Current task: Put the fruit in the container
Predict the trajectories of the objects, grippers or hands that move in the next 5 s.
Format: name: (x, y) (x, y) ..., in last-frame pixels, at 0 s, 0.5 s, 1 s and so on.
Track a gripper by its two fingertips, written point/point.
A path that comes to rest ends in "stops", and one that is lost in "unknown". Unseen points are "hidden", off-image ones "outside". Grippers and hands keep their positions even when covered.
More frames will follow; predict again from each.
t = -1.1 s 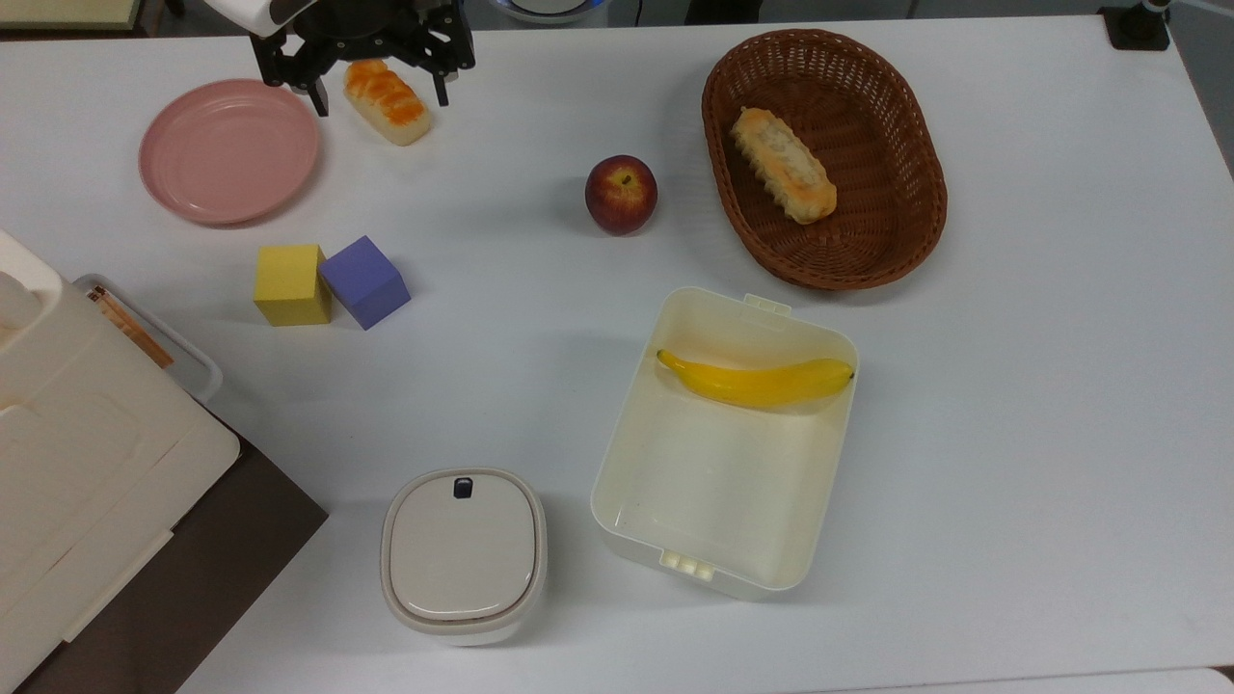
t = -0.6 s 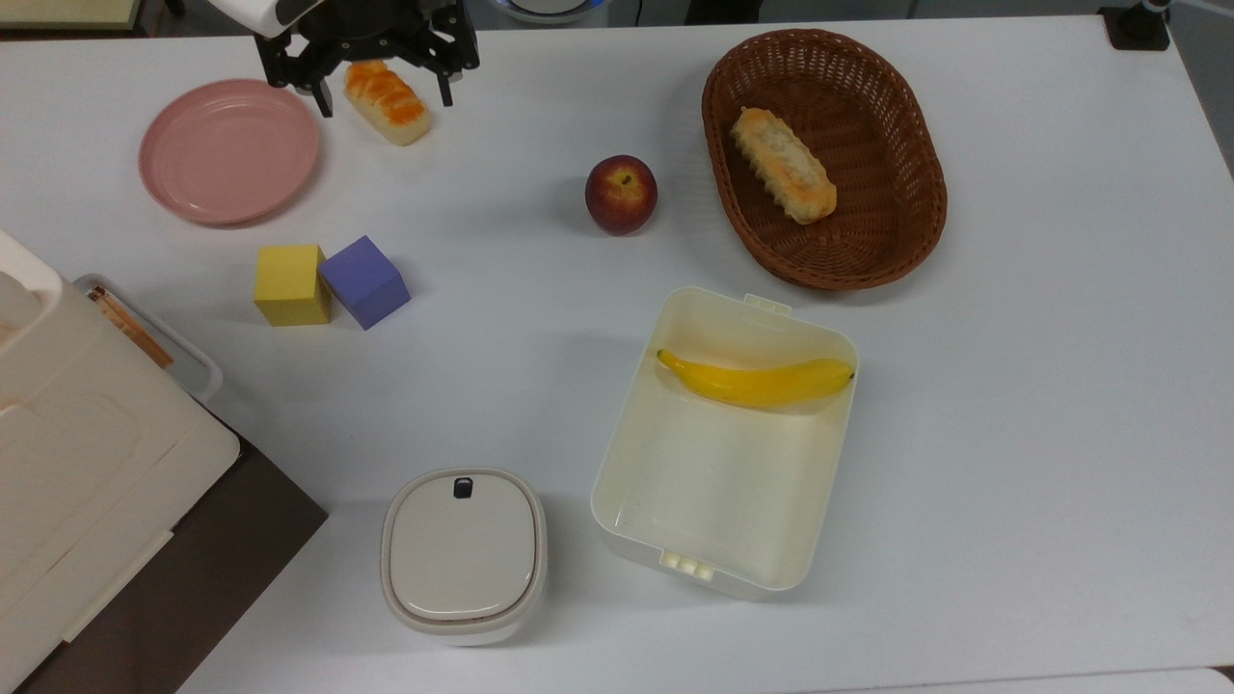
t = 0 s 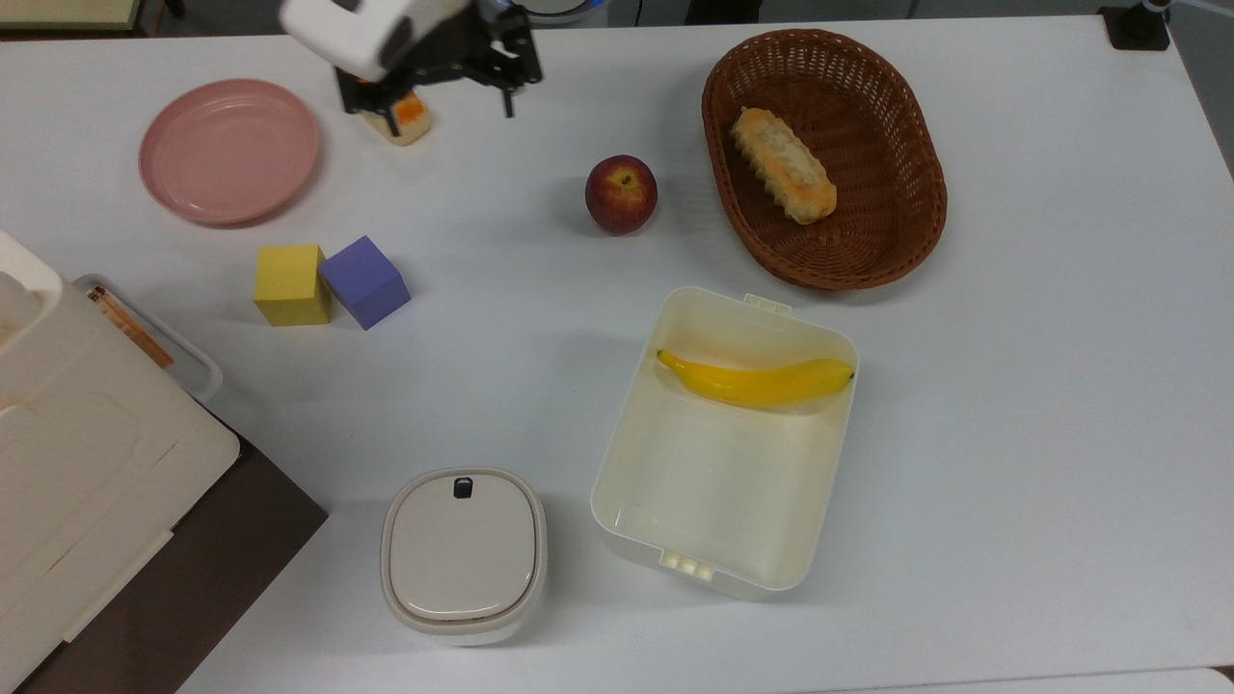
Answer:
red apple: (621, 195) (621, 195) (621, 195) (623, 193) (638, 181) (664, 161) (729, 147) (787, 162) (796, 260) (715, 401) (701, 506)
yellow banana: (756, 382) (756, 382) (756, 382) (756, 382) (756, 382) (756, 382) (756, 382) (756, 382) (756, 382) (757, 385) (758, 436)
gripper: (397, 126)/(500, 110) (534, 147)/(624, 122) (593, 177)/(674, 156) (600, 202)/(674, 182) (607, 190)/(666, 172) (628, 172)/(692, 151) (700, 146)/(766, 129) (762, 155)/(829, 139) (764, 236)/(844, 241) (696, 283)/(790, 297) (572, 226)/(679, 250)

